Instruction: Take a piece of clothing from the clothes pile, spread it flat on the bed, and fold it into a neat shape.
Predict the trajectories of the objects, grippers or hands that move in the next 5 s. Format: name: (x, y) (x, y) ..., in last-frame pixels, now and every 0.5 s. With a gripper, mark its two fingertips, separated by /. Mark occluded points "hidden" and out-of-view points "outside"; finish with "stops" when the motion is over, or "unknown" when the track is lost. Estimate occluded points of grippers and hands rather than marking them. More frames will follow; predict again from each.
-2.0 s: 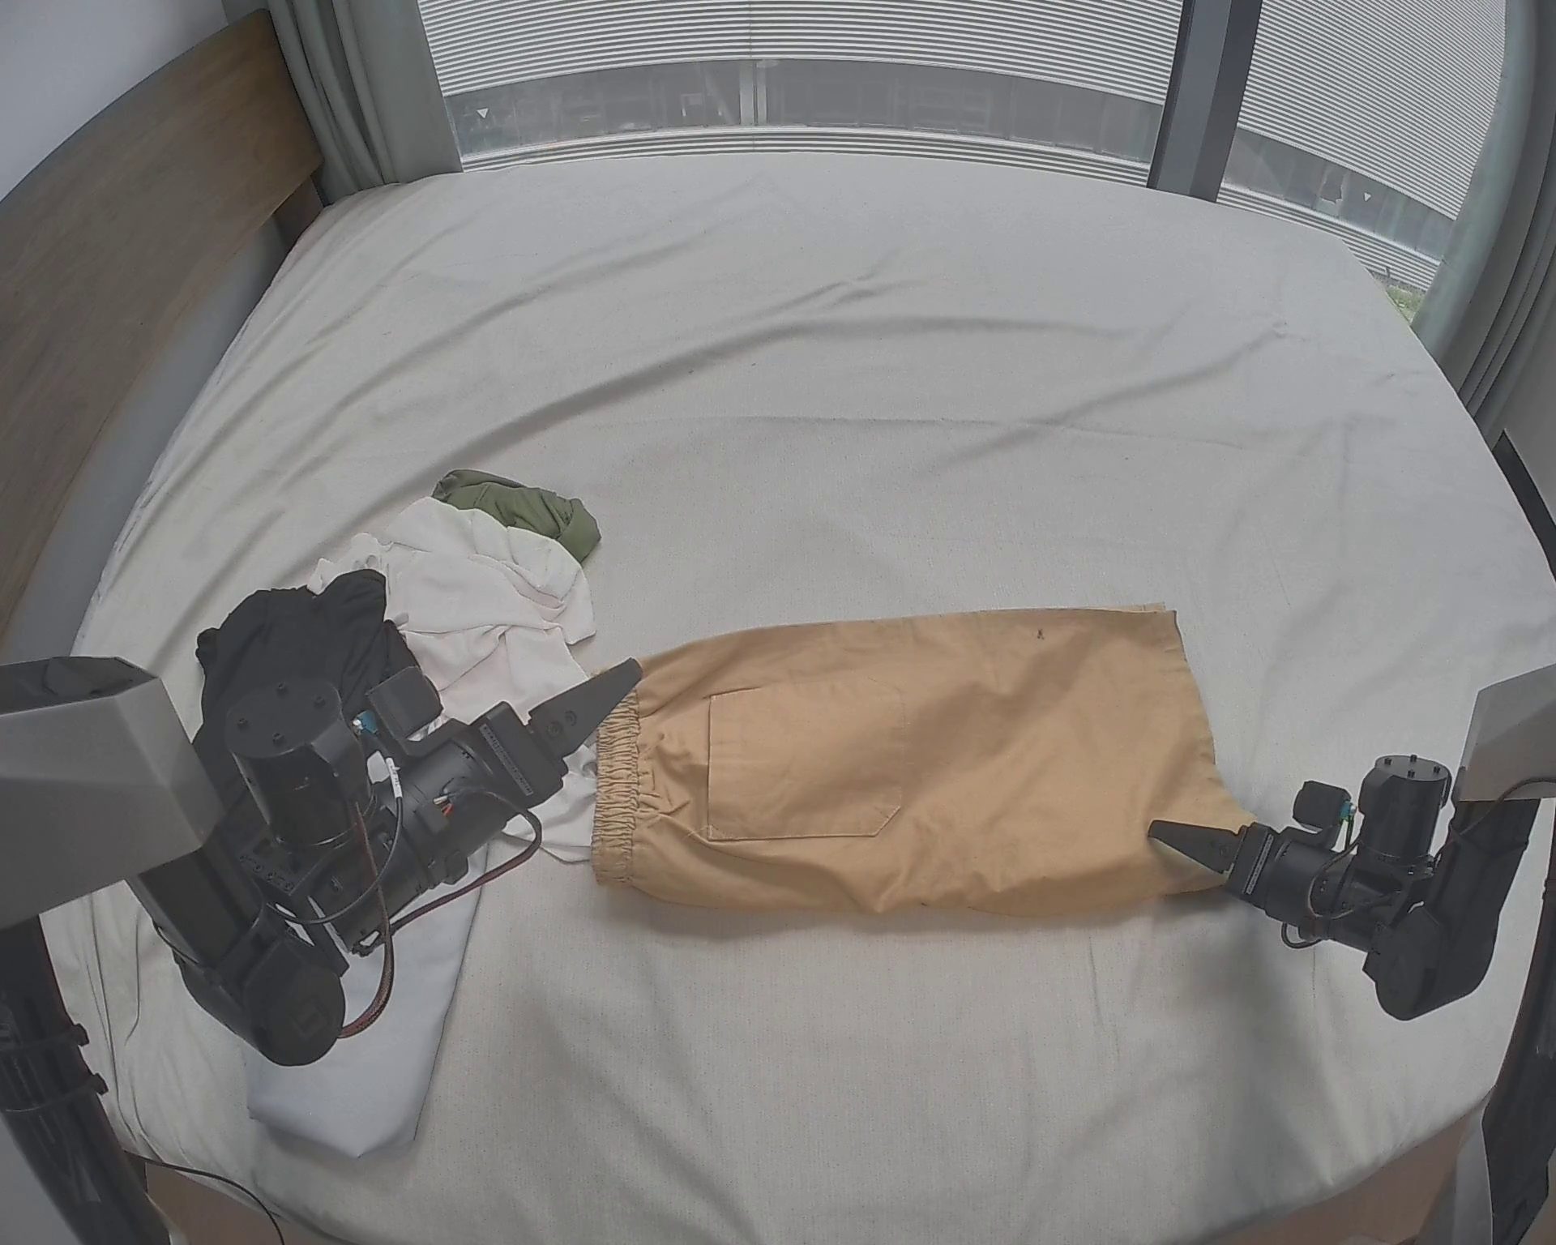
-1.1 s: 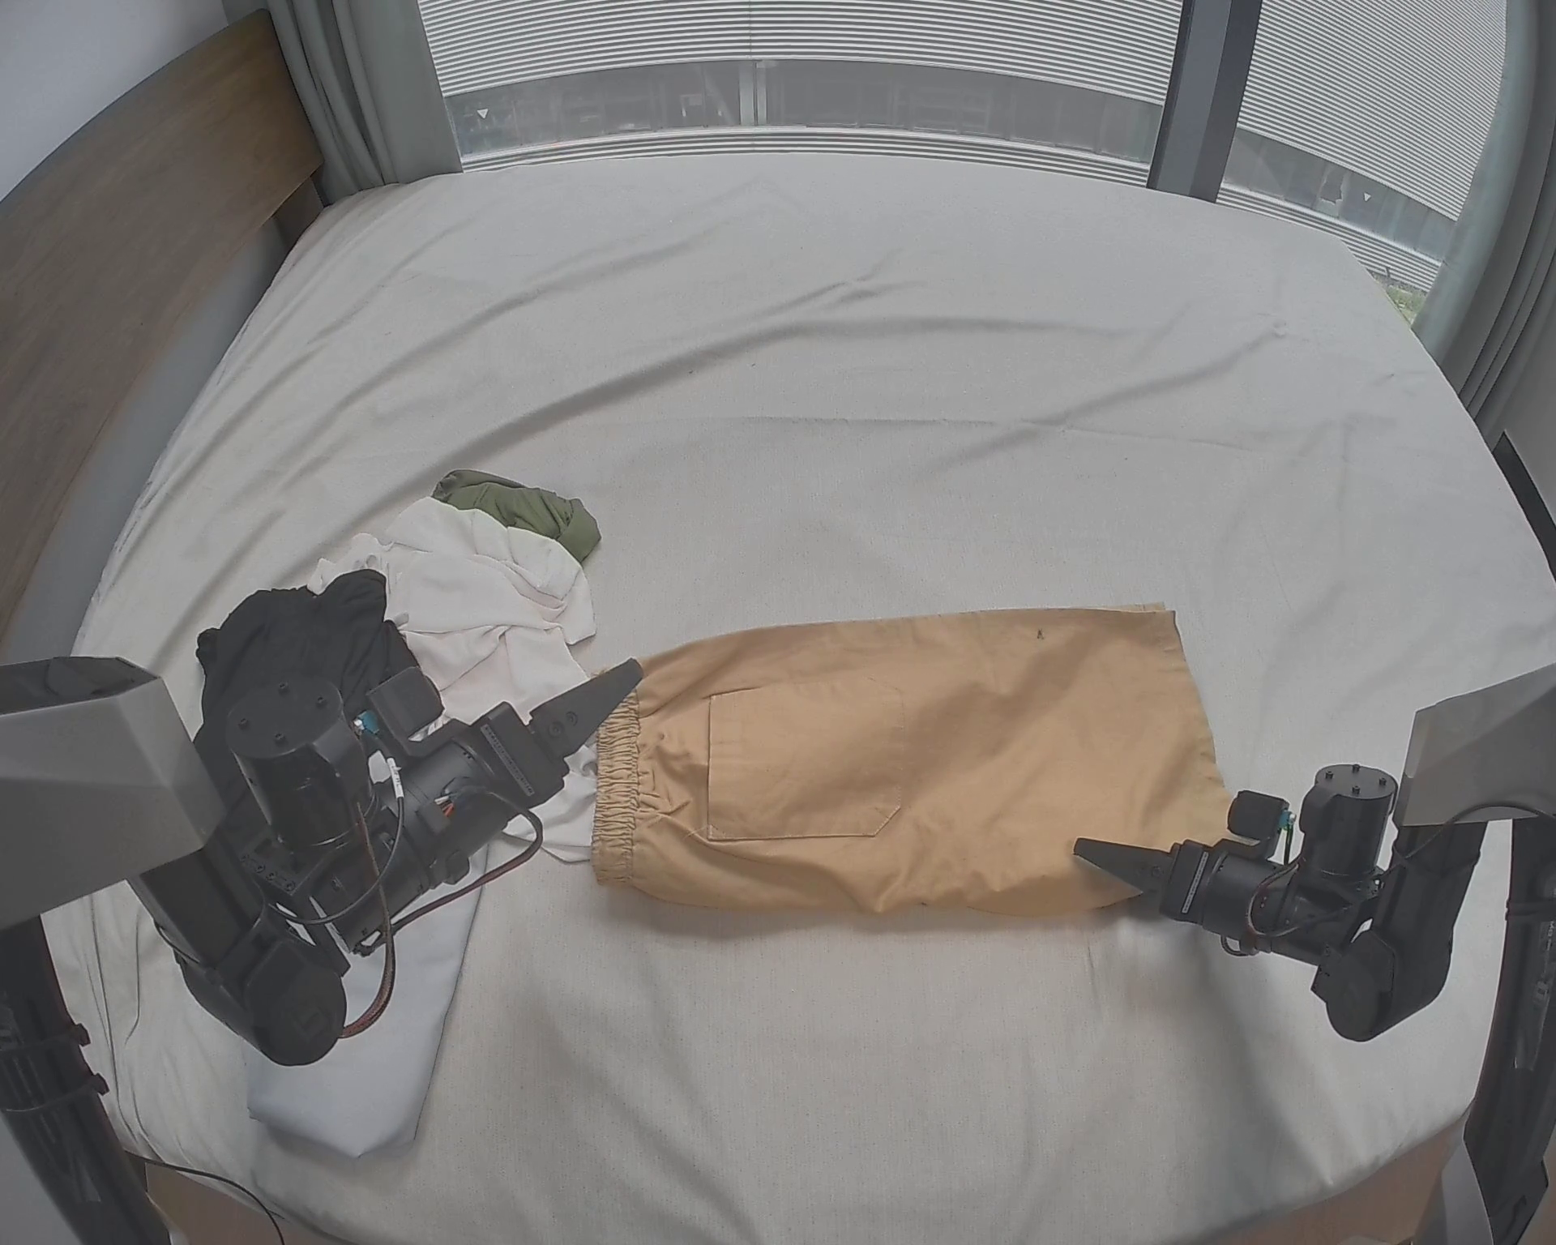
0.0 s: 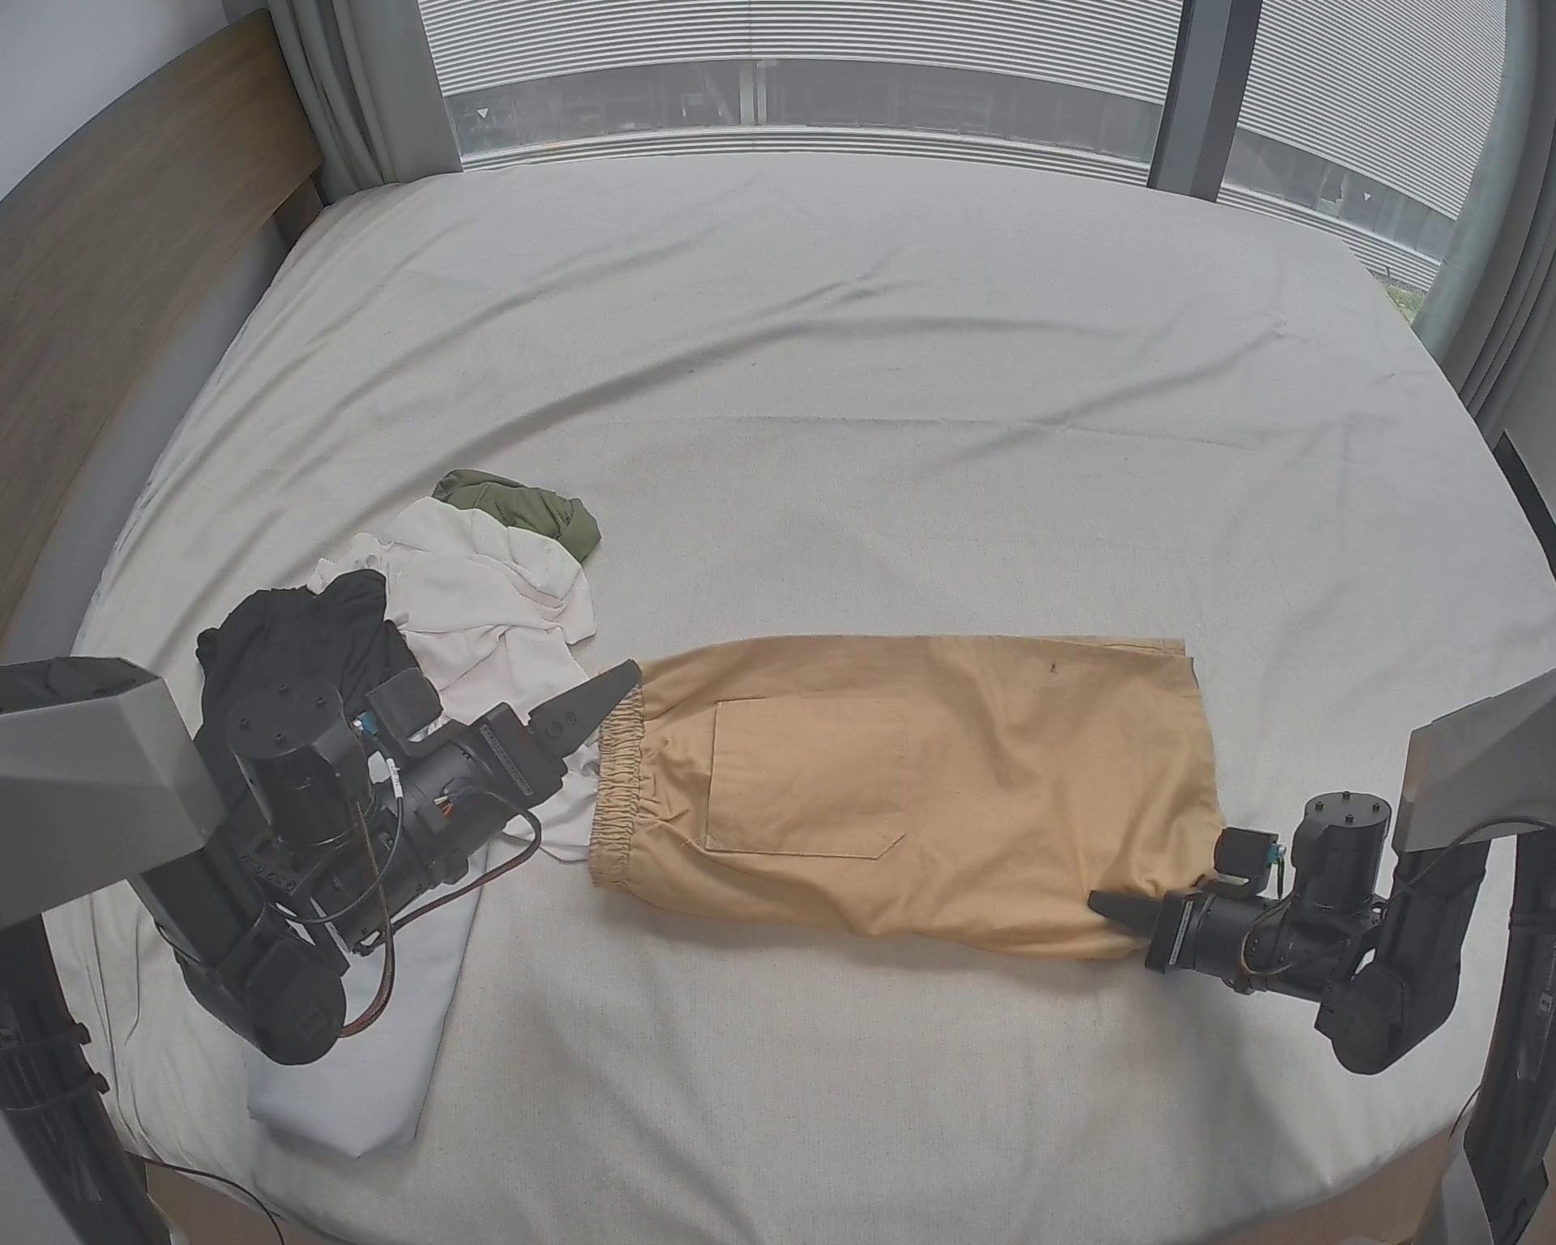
tan shorts: (924, 788) (948, 853) (969, 886) (990, 918) (998, 927) stops
robot's left gripper: (561, 714)/(632, 671) (565, 716)/(637, 674) (566, 718)/(638, 676) (571, 723)/(643, 682) (572, 723)/(644, 682) (572, 724)/(645, 683) (580, 751)/(654, 712) (598, 797)/(675, 763) (617, 828)/(698, 800) (648, 886)/(732, 864) (676, 924)/(761, 907)
robot's right gripper: (1095, 899)/(1099, 899) (1135, 971)/(1139, 969) (1148, 1033)/(1153, 1031) (1175, 1050)/(1180, 1048) (1157, 1036)/(1238, 1013) (1269, 936)/(1343, 938) (1290, 772)/(1361, 776) (1276, 736)/(1346, 743) (1277, 770)/(1346, 780) (1273, 772)/(1341, 781) (1276, 759)/(1344, 768)

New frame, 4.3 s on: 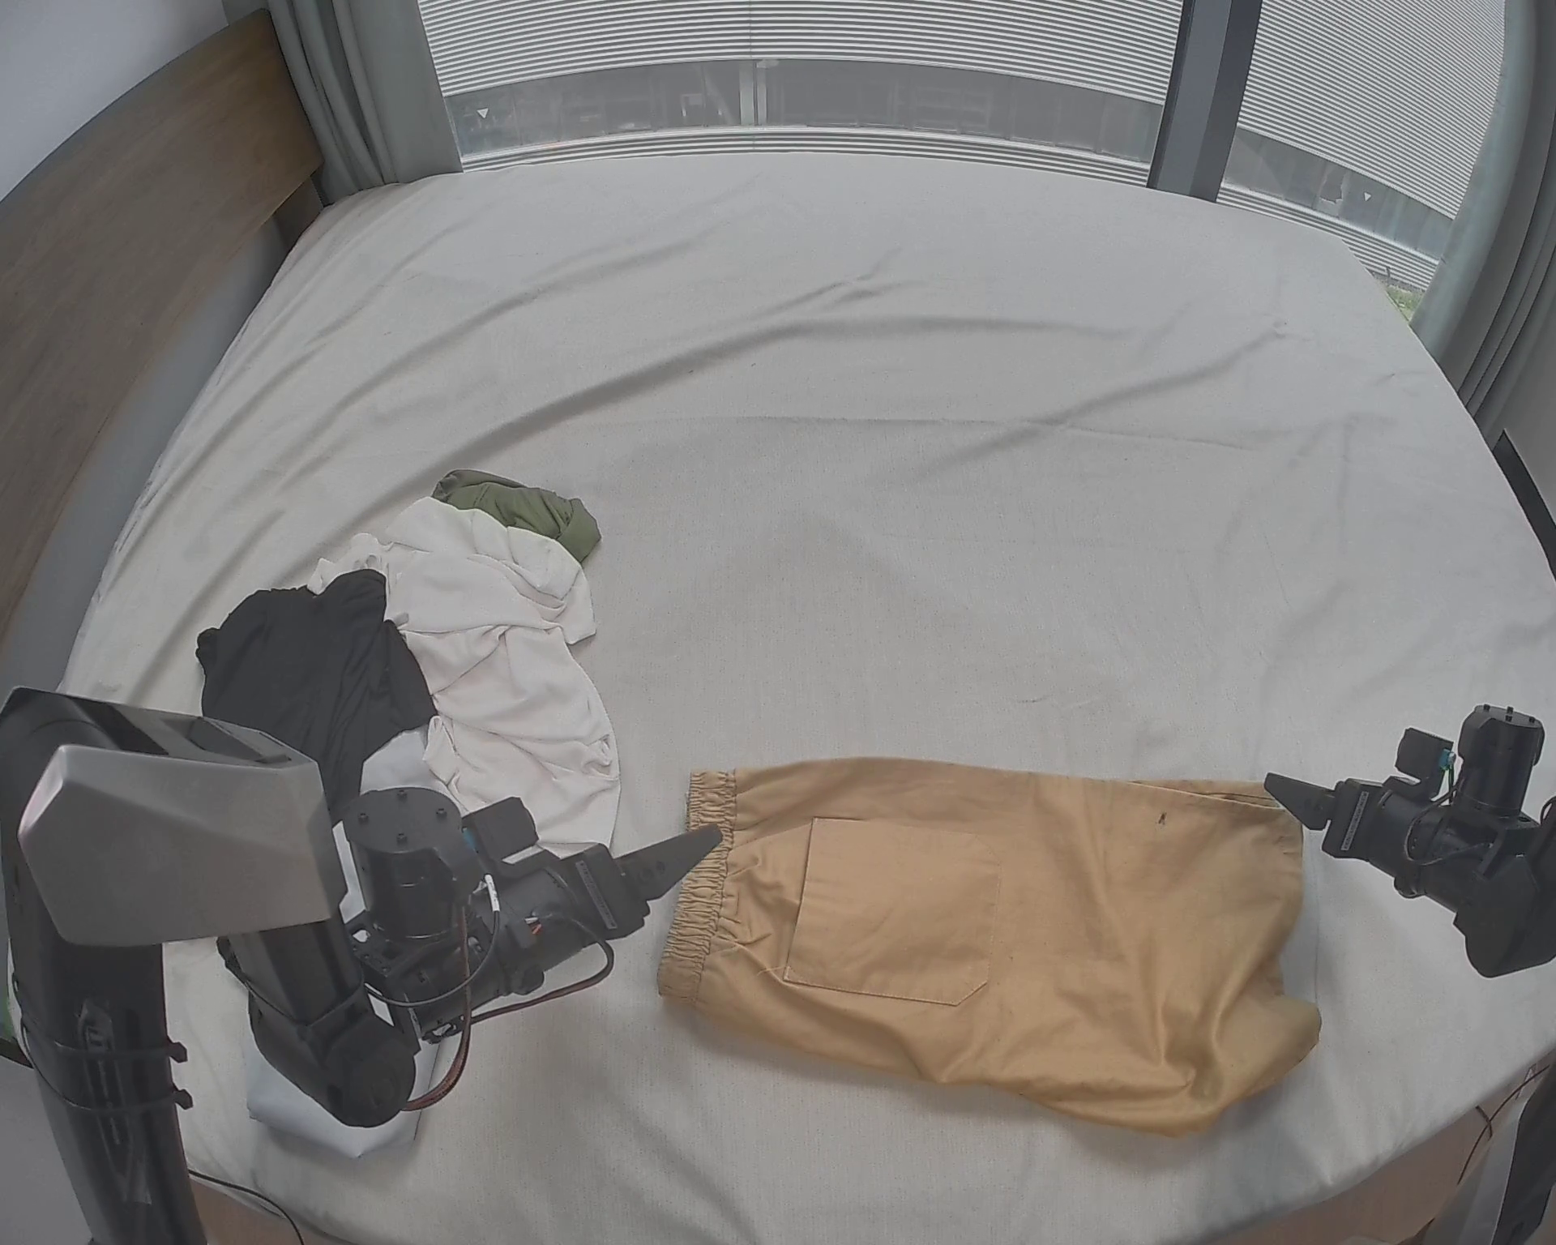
tan shorts: (1002, 931) (1002, 931) (1002, 931) (1002, 931) (995, 930) (974, 930) (897, 937) (819, 943) (785, 946) (777, 946) (824, 952)
robot's left gripper: (635, 862)/(717, 838) (659, 912)/(743, 892) (700, 933)/(784, 916) (721, 934)/(803, 911) (749, 918)/(761, 914) (696, 917)/(709, 913) (595, 910)/(607, 906) (506, 901)/(517, 895) (459, 902)/(469, 896) (464, 894)/(473, 889) (609, 927)/(621, 926)

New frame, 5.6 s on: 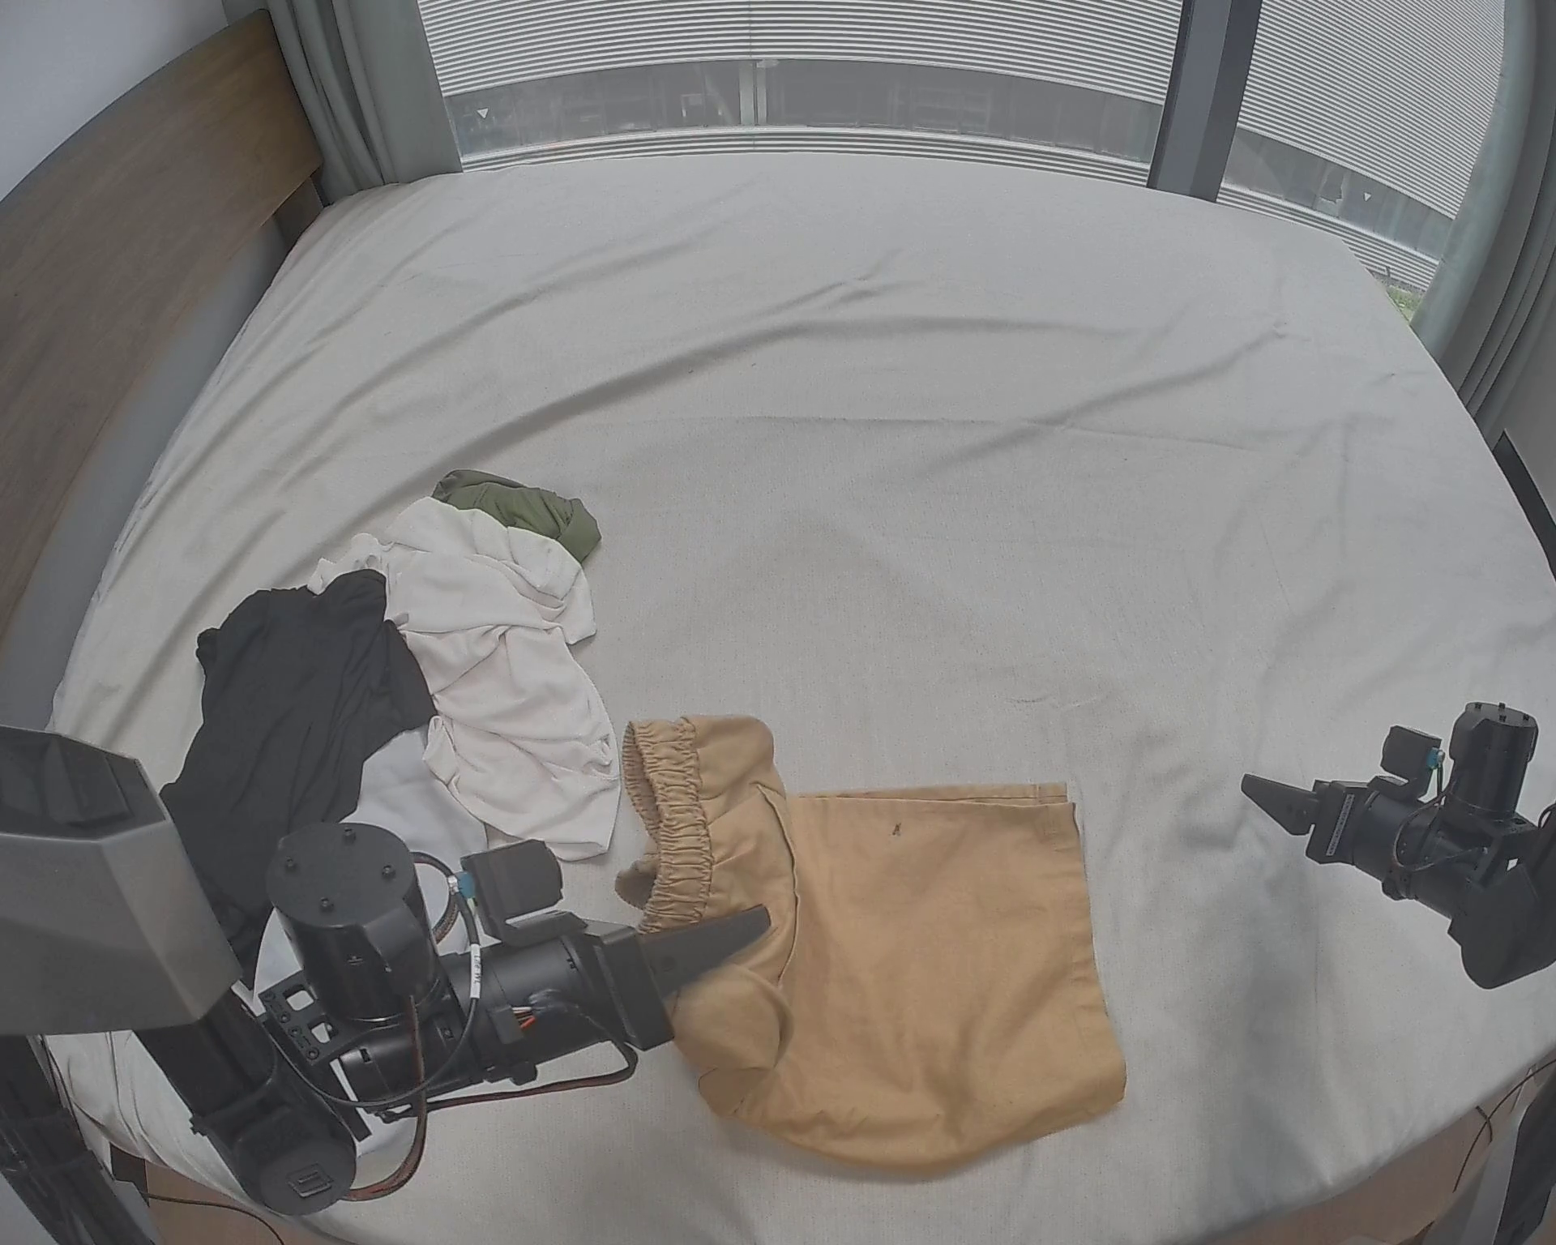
tan shorts: (880, 958) (914, 965) (932, 965) (937, 969) stops
robot's left gripper: (754, 914)/(768, 915) (847, 950)/(862, 951) (923, 946)/(938, 946) (983, 965)/(998, 965) (967, 979)/(1028, 982) (939, 974)/(1044, 987) (786, 851)/(888, 853) (562, 802)/(659, 841) (501, 835)/(598, 889) (461, 874)/(557, 958) (446, 895)/(538, 986)
robot's right gripper: (1250, 775)/(1319, 779) (1251, 774)/(1320, 778) (1248, 774)/(1318, 778) (1248, 773)/(1318, 778) (1247, 775)/(1317, 779) (1239, 784)/(1310, 786) (1216, 813)/(1288, 811) (1184, 866)/(1257, 856) (1156, 928)/(1231, 908) (1137, 971)/(1213, 944) (1119, 1019)/(1196, 983)

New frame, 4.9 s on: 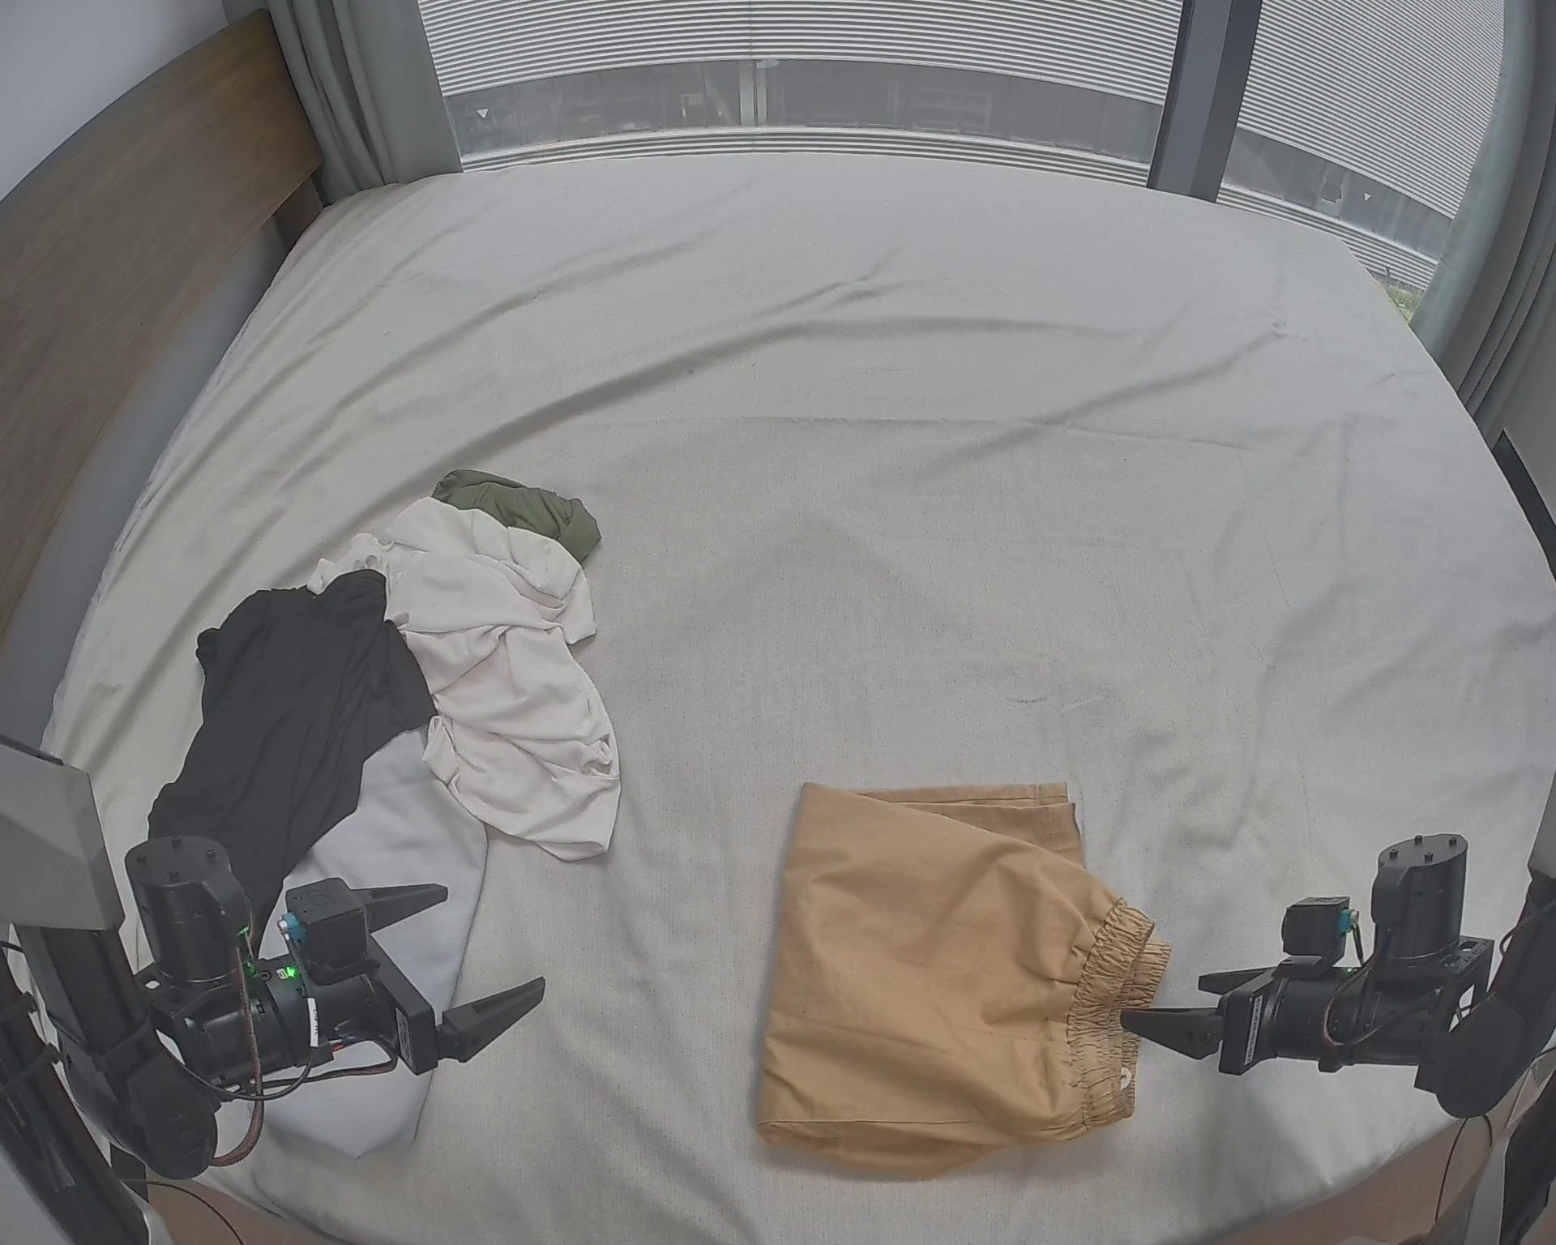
tan shorts: (948, 975) (948, 975) (948, 975) (948, 975) (946, 975) (944, 975) (941, 975) (921, 940) (899, 897) (873, 818) (860, 705)
robot's right gripper: (1124, 1012)/(1201, 977) (1095, 1056)/(1174, 1018) (1069, 1077)/(1148, 1036) (1025, 1076)/(1104, 1040) (1002, 1098)/(1081, 1065) (1028, 1079)/(1051, 1069) (1025, 1051)/(1041, 1044) (1002, 961)/(1016, 952) (966, 862)/(980, 853) (941, 736)/(954, 732) (943, 589)/(957, 592)

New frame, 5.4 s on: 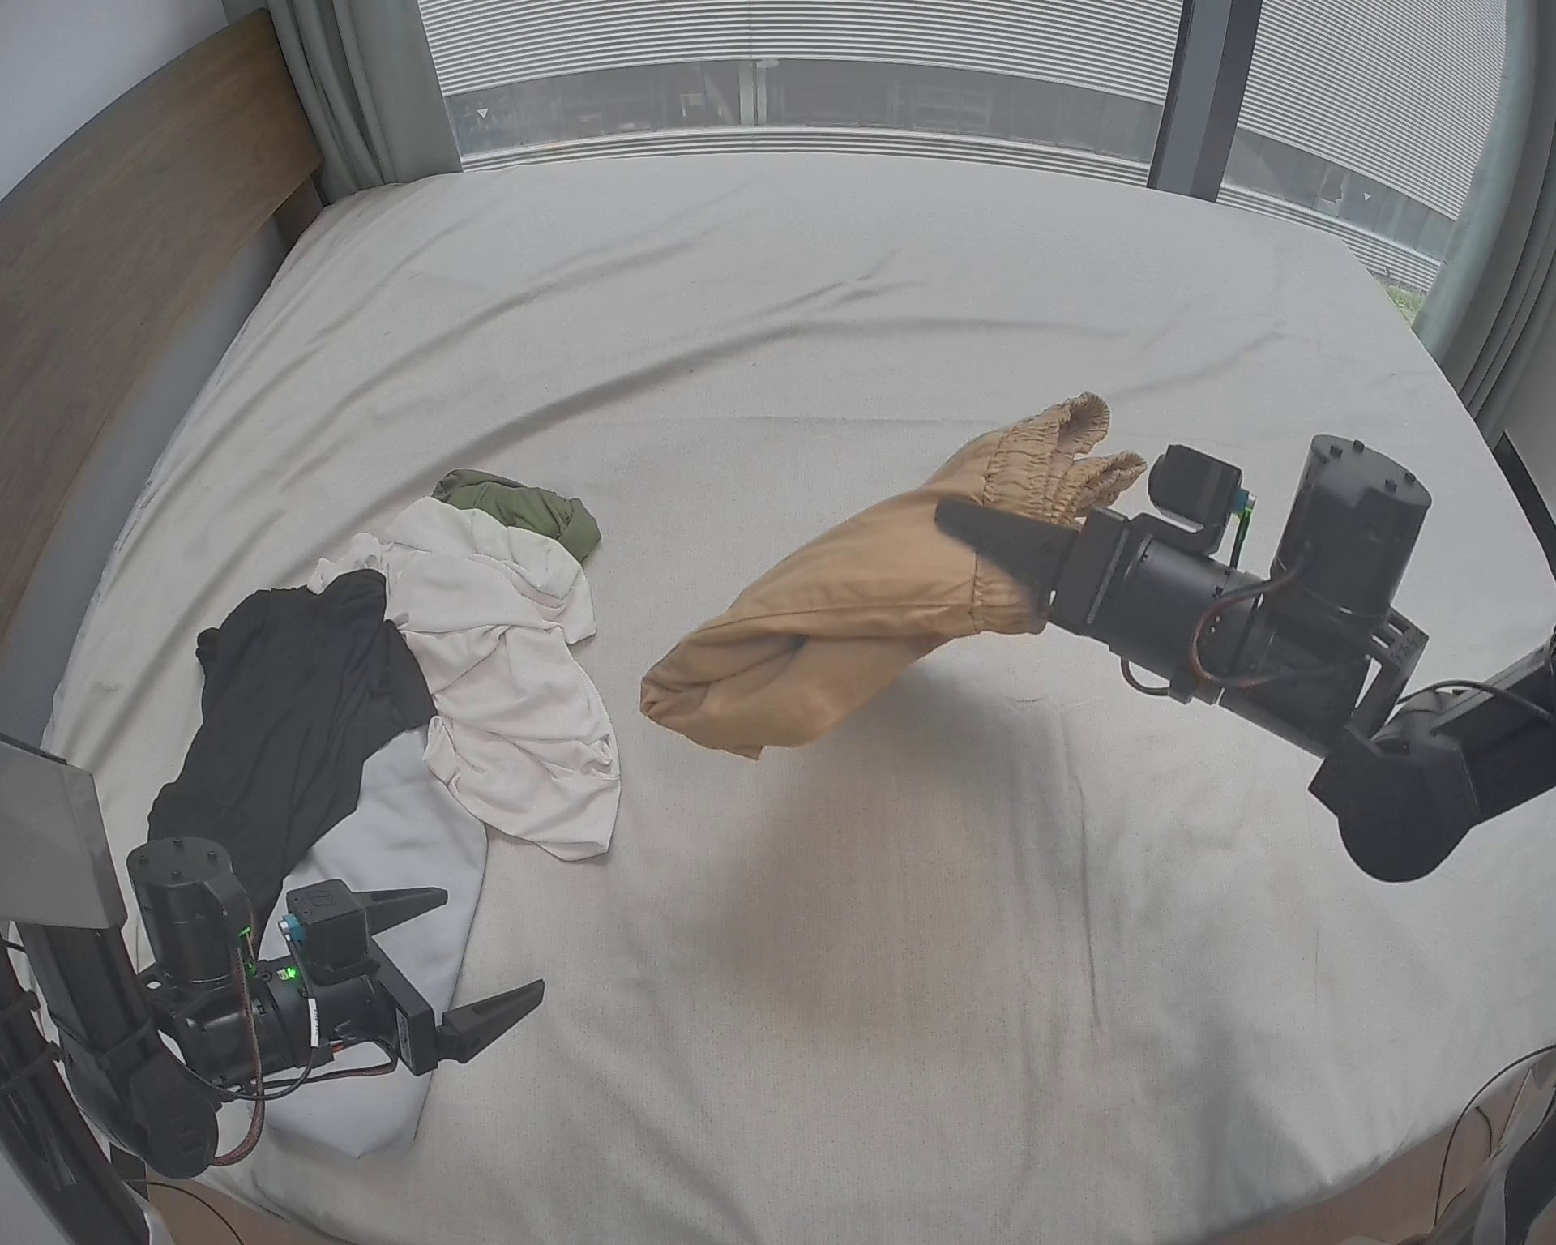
tan shorts: (878, 589) (888, 516) (892, 464) (895, 464) (901, 487) (892, 548) (902, 577) stops
robot's left gripper: (446, 897)/(537, 987) (447, 900)/(539, 989) (449, 904)/(540, 992) (454, 910)/(544, 998) (454, 910)/(544, 998) (456, 909)/(546, 998) (456, 908)/(546, 998) (457, 907)/(546, 997) (433, 843)/(527, 942) (357, 756)/(462, 856) (256, 733)/(362, 785)
robot's right gripper: (948, 481)/(963, 489) (950, 397)/(965, 407) (937, 376)/(952, 386) (953, 321)/(968, 331) (939, 405)/(954, 413) (949, 559)/(964, 563) (918, 606)/(988, 619) (953, 692)/(1032, 695) (1048, 712)/(1126, 704) (1214, 661)/(1271, 643) (1357, 708)/(1386, 674)

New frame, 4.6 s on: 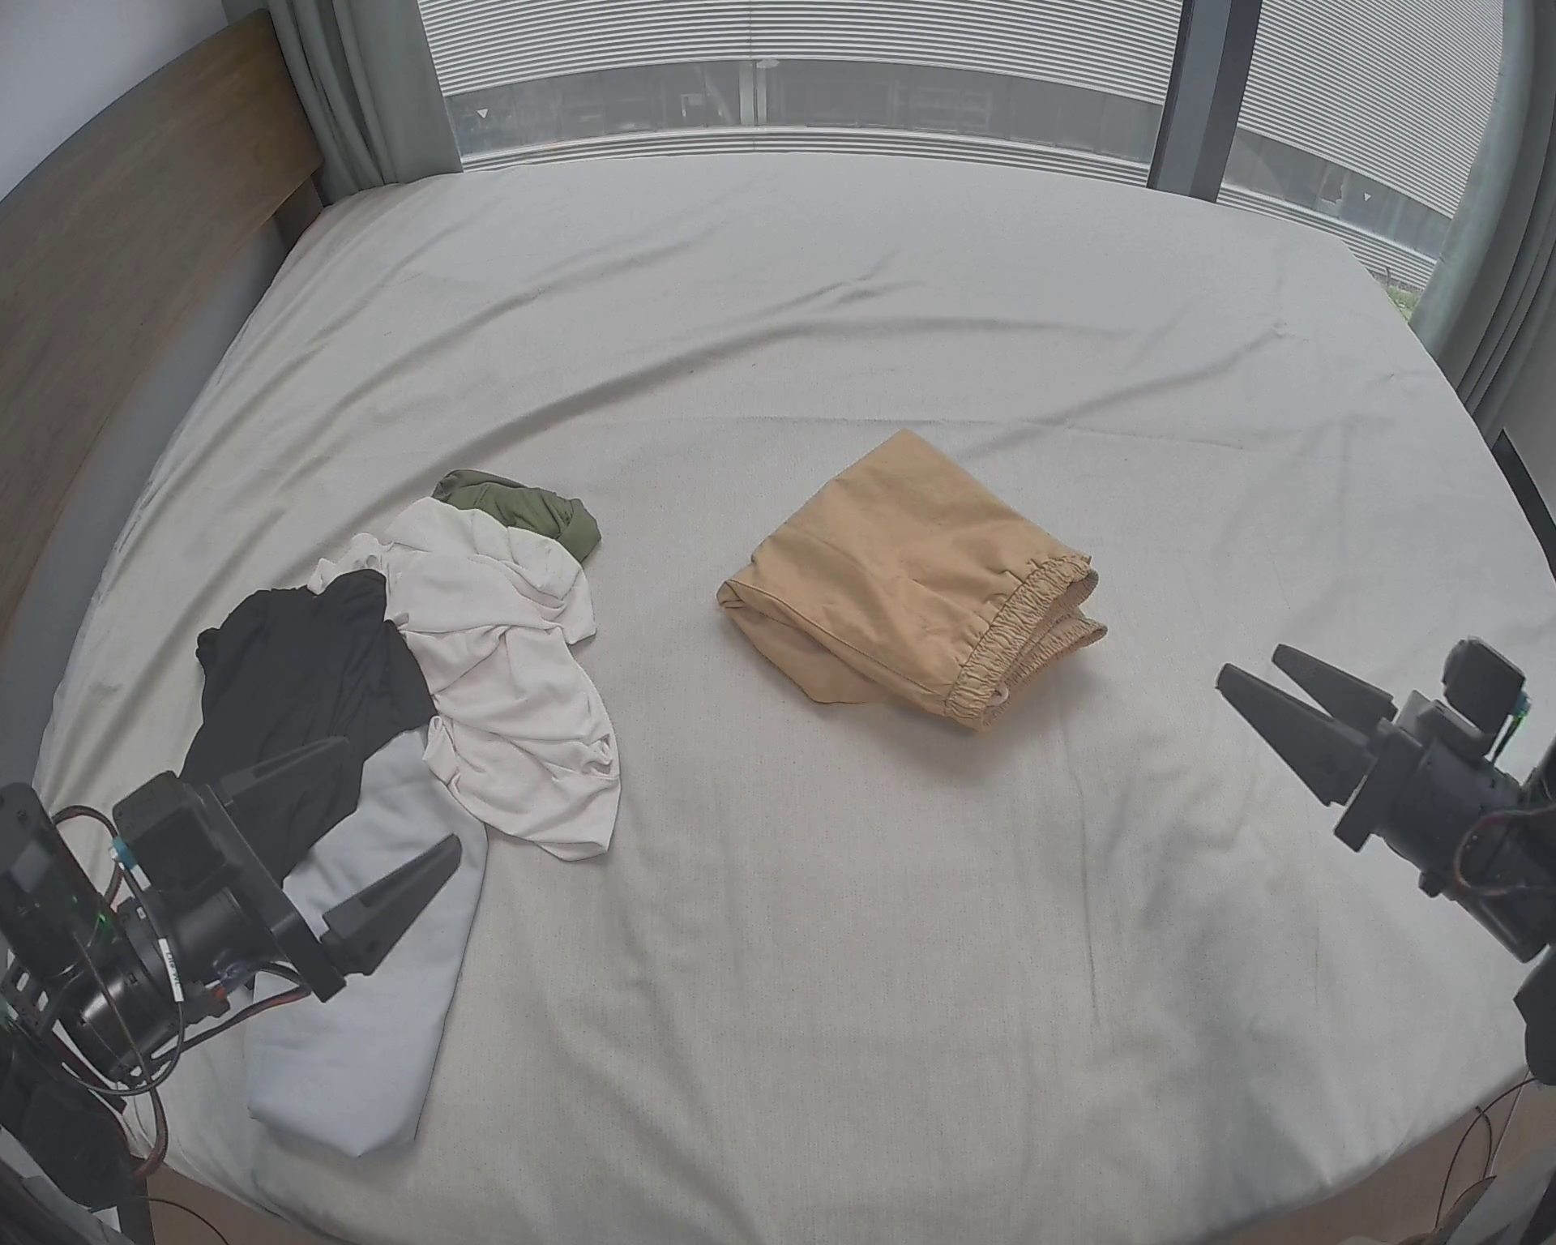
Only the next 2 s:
robot's left gripper: (336, 738)/(442, 834) (250, 762)/(355, 811) (173, 945)/(268, 1024) (91, 1023)/(195, 1103) (44, 1031)/(147, 1078)
robot's right gripper: (1246, 665)/(1297, 644) (1383, 735)/(1409, 695) (1493, 894)/(1514, 831) (1478, 1029)/(1548, 962) (1470, 1036)/(1550, 981)

